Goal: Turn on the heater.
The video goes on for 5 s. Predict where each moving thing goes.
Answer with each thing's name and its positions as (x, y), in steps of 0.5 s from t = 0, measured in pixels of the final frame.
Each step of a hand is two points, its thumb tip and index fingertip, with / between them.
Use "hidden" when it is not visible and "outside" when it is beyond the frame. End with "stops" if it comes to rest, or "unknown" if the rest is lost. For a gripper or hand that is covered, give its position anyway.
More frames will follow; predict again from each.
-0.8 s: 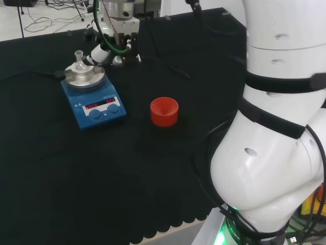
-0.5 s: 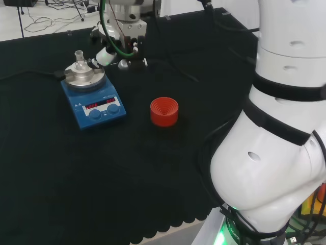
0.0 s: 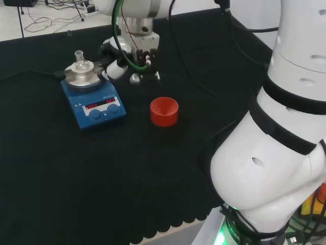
five-fingered robot hand: (100, 76)/(102, 56) (109, 95)/(108, 76) (109, 104)/(103, 86) (109, 112)/(99, 97) (107, 117)/(95, 104) (104, 121)/(93, 108) (105, 122)/(93, 110) stops

